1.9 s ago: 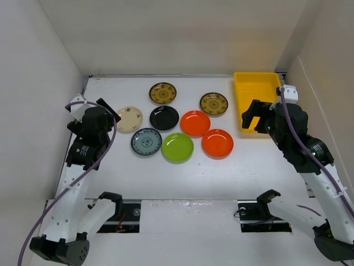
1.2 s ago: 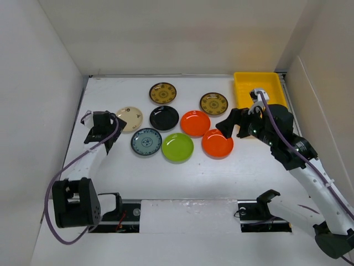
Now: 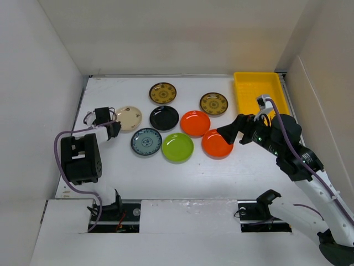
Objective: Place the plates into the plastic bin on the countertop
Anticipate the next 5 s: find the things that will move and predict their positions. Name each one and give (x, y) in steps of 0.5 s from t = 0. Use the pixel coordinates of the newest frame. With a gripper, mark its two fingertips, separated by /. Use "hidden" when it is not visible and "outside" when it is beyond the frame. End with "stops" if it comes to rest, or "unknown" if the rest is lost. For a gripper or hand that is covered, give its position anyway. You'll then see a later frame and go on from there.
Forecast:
cream floral plate: (128, 119) (144, 100) (172, 109) (183, 113) (223, 101) (254, 92) (254, 93) stops
blue patterned plate: (147, 142) (147, 142) (147, 142) (147, 142) (147, 142) (147, 142) (147, 142) (147, 142) (148, 141) (149, 139) (161, 121)
robot's left gripper: (119, 129)/(119, 128) (124, 104)/(125, 103) (162, 113)/(163, 113) (162, 113)/(169, 111) (141, 118)/(157, 108) (135, 131)/(151, 121) (132, 147)/(148, 137) (133, 165)/(147, 151) (138, 155)/(141, 152) (135, 151)/(135, 150) (148, 127)/(149, 127)
robot's right gripper: (217, 128)/(233, 124) (202, 123)/(216, 119) (185, 110)/(197, 108) (194, 109)/(194, 109) (254, 92)/(254, 92) (265, 99)/(265, 100) (258, 81)/(264, 95) (225, 86)/(235, 94) (219, 102)/(228, 105) (212, 110)/(220, 109) (179, 126)/(189, 122)

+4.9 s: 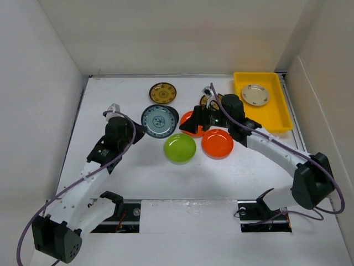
blue patterned plate: (159, 121) (169, 120) (227, 92) (251, 89) (255, 93) (255, 94) (256, 94) hidden (256, 94) stops
black plate: (164, 118) (164, 118) (164, 118) (164, 118) (164, 118) (164, 118) (164, 118) (164, 115) (174, 113) (183, 112) (227, 94)
robot's left gripper: (145, 128)/(145, 127) (156, 124)/(157, 124) (147, 129)/(163, 122) (144, 131)/(160, 123) (144, 134)/(159, 125) (146, 138)/(161, 129) (151, 129)/(158, 124) (154, 125)/(155, 125) (158, 111)/(158, 111) (169, 112)/(170, 112) (156, 120)/(171, 113)
robot's right gripper: (180, 126)/(189, 122) (182, 123)/(183, 122) (228, 96)/(229, 97) (260, 101)/(260, 102) (257, 91)/(264, 104) (249, 83)/(260, 94) (240, 96)/(252, 105) (234, 100)/(246, 106) (193, 117)/(203, 115) (193, 113)/(197, 112) (232, 96)/(232, 96)

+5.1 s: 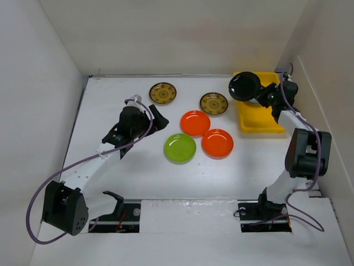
black plate: (244, 86) (257, 91) stops
green plate: (180, 147) (180, 147) (180, 147) (182, 147) (183, 144) (182, 126) (188, 125) (245, 84) (255, 90) stops
robot's left gripper: (152, 127)/(168, 121) (153, 138)/(169, 133) (153, 144)/(169, 139) (163, 150)/(175, 146) (167, 148)/(167, 147) (166, 125)/(166, 125) (162, 128)/(177, 125) (162, 127)/(179, 122) (167, 128)/(183, 123) (172, 132)/(188, 128) (181, 125)/(191, 121)
robot's right gripper: (252, 93)/(252, 94) (263, 96)/(264, 98) (260, 88)/(268, 101) (239, 95)/(250, 105) (228, 99)/(240, 103) (197, 128)/(205, 123) (199, 124)/(199, 124) (254, 92)/(254, 92) (263, 95)/(265, 98) (262, 89)/(269, 102) (245, 98)/(253, 110)

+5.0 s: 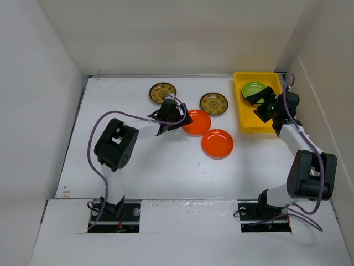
orange plate: (196, 122) (197, 122) (197, 120) (202, 115) (241, 94) (254, 87) (253, 90) stops
orange plate: (217, 143) (219, 144) (219, 144) (219, 144) (219, 144) (219, 144) (219, 144) (222, 144) (211, 130) (205, 125) (206, 123)
robot's left gripper: (180, 125)/(192, 121) (184, 124)/(184, 123) (178, 113)/(179, 113) (177, 118)/(186, 116) (180, 127)/(197, 125) (195, 142)/(213, 143) (197, 147)/(214, 148) (208, 145)/(211, 145) (195, 131)/(196, 131) (189, 121)/(190, 121) (186, 121)/(192, 120)
robot's right gripper: (245, 98)/(254, 110) (239, 98)/(249, 106) (209, 115)/(218, 115) (210, 114)/(210, 114) (258, 95)/(258, 95) (269, 87)/(269, 89) (265, 86)/(271, 98) (255, 92)/(263, 102) (232, 120)/(241, 125) (217, 124)/(223, 126) (214, 125)/(214, 125)

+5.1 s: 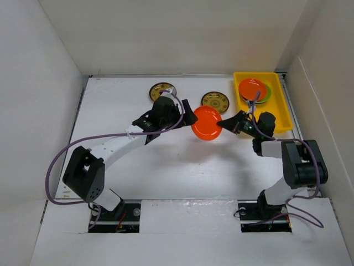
orange plate: (207, 122) (250, 77) (256, 87) (253, 89) stops
yellow patterned plate with dark rim: (215, 103) (215, 103) (215, 103) (215, 103) (215, 103) (215, 103) (213, 106) (208, 117) (209, 123) (223, 111) (241, 93)
robot's left gripper: (180, 121)/(197, 118) (172, 123)/(190, 120) (171, 125)/(189, 122) (172, 126)/(189, 124) (179, 119)/(196, 116) (191, 107)/(205, 103) (202, 103)/(205, 102) (197, 113)/(198, 113) (195, 117)/(195, 117) (195, 121)/(196, 121) (183, 118)/(198, 113)
robot's right gripper: (218, 122)/(218, 122) (266, 79)/(266, 79) (267, 89)/(267, 91) (264, 86)/(268, 97) (260, 94)/(267, 107) (251, 103)/(259, 112) (243, 114)/(251, 122) (241, 117)/(250, 123) (226, 121)/(234, 127) (219, 122)/(220, 123) (241, 103)/(241, 103)

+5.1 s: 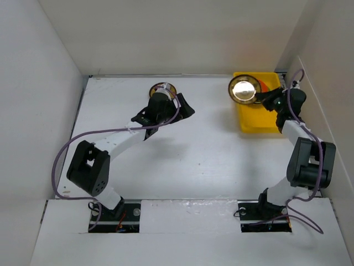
yellow patterned plate with dark rim: (245, 89) (254, 81) (257, 83) (255, 89) stops
yellow patterned plate with dark rim: (163, 93) (163, 93) (163, 93) (163, 93) (163, 93) (163, 93) (171, 100) (189, 118) (197, 123) (221, 109) (248, 90)
robot's left gripper: (179, 116)/(194, 111) (175, 126)/(191, 122) (165, 126)/(181, 121) (144, 123)/(159, 113) (142, 121)/(154, 109) (151, 102)/(159, 94) (155, 101)/(155, 100) (176, 118)/(177, 117) (188, 121)/(188, 121) (175, 121)/(190, 116) (164, 126)/(180, 121)
robot's right gripper: (255, 94)/(256, 94) (265, 87)/(265, 87) (266, 87)/(266, 88) (264, 88)/(270, 100) (251, 102)/(260, 115) (236, 107)/(244, 115) (235, 109)/(245, 115) (217, 114)/(228, 115) (211, 122)/(215, 122) (222, 114)/(222, 114) (260, 94)/(260, 94)

